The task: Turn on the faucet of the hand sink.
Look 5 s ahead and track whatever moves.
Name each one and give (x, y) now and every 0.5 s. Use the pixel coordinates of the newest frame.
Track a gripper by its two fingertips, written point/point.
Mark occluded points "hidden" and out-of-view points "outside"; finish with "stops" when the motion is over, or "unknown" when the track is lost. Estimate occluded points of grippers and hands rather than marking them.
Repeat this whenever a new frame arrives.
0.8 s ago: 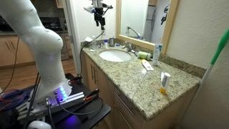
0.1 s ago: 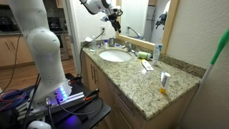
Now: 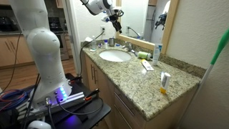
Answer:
black two-finger gripper: (117, 31)/(121, 33) (118, 34)/(121, 35) (118, 35)/(121, 37) (120, 37)/(124, 39) (122, 39)/(126, 41) (124, 41)/(128, 43) (124, 42)/(129, 45) (126, 43)/(129, 44) (128, 42)/(129, 43) (129, 41)/(130, 42) (131, 32)/(132, 33)

